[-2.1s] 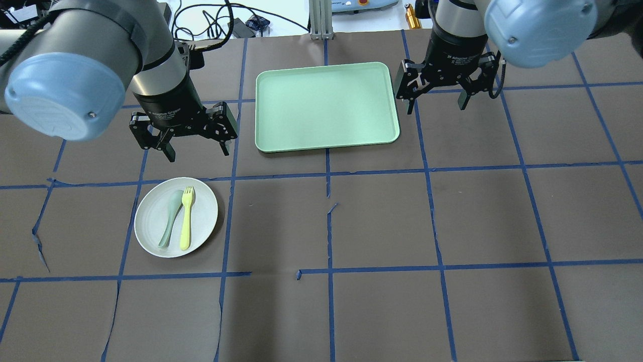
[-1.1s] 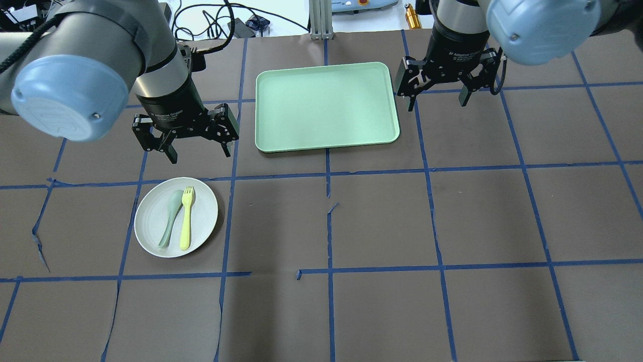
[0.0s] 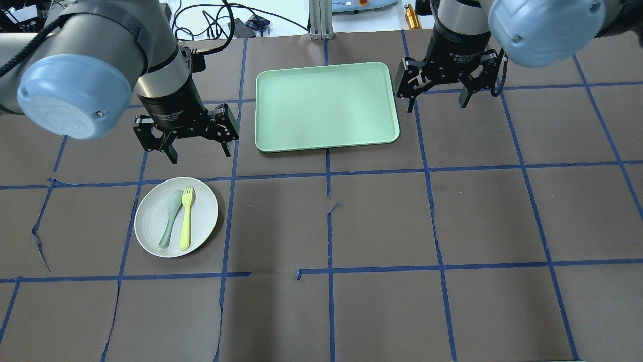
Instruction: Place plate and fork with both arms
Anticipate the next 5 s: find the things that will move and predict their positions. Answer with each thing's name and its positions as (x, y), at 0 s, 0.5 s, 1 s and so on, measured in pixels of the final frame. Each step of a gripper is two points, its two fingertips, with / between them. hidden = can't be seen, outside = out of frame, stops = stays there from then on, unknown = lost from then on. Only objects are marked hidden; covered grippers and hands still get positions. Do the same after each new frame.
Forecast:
white round plate: (176, 217) (176, 217) (176, 217) (176, 217) (176, 217) (174, 216) (178, 195) (194, 157) (276, 109) (323, 108) (330, 112)
yellow plastic fork: (187, 217) (187, 217) (187, 217) (187, 217) (187, 217) (185, 215) (189, 197) (206, 159) (284, 112) (328, 110) (336, 114)
pale green spoon: (172, 216) (172, 216) (172, 216) (172, 216) (172, 216) (170, 215) (173, 195) (189, 159) (271, 115) (316, 114) (324, 117)
robot's left gripper: (179, 160)/(227, 153) (150, 150)/(197, 141) (107, 168)/(148, 161) (112, 206)/(140, 202) (127, 219)/(149, 217) (139, 221)/(146, 221) (142, 198)/(144, 198) (177, 140)/(178, 140) (255, 108)/(256, 108) (288, 117)/(290, 116) (295, 118)/(302, 115)

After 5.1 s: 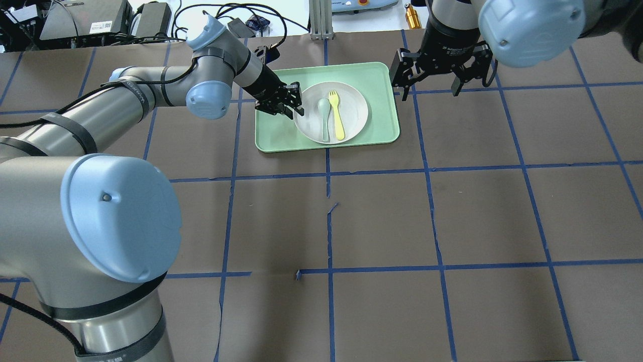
yellow plastic fork: (337, 115) (337, 115) (337, 115) (337, 115) (337, 115) (337, 115) (344, 110) (360, 102) (375, 94) (378, 98) (378, 104)
robot's left gripper: (293, 116)/(302, 113) (246, 109)/(275, 102) (193, 121)/(227, 118) (188, 127)/(222, 124) (189, 132)/(224, 129) stops
robot's right gripper: (405, 94)/(451, 90) (381, 66)/(421, 60) (343, 85)/(366, 80) (334, 105)/(352, 101) (336, 121)/(352, 117) (333, 124)/(350, 121) (341, 123)/(344, 122) (345, 104)/(349, 104) (375, 98)/(379, 98) (377, 108)/(381, 108) (370, 105)/(388, 105)

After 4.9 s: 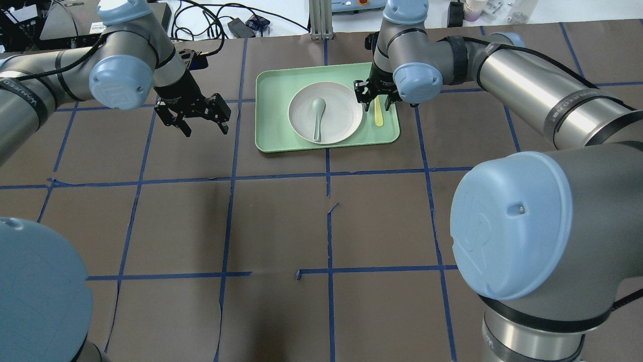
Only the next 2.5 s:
robot's left gripper: (191, 135)/(225, 132) (180, 129)/(217, 126) (167, 138)/(211, 131) (157, 145)/(205, 139) (154, 160)/(207, 154) (172, 155)/(223, 148)
robot's right gripper: (370, 107)/(386, 106) (376, 100)/(413, 97) (398, 106)/(444, 101) (401, 115)/(449, 110) (402, 115)/(451, 110) (409, 115)/(460, 109)

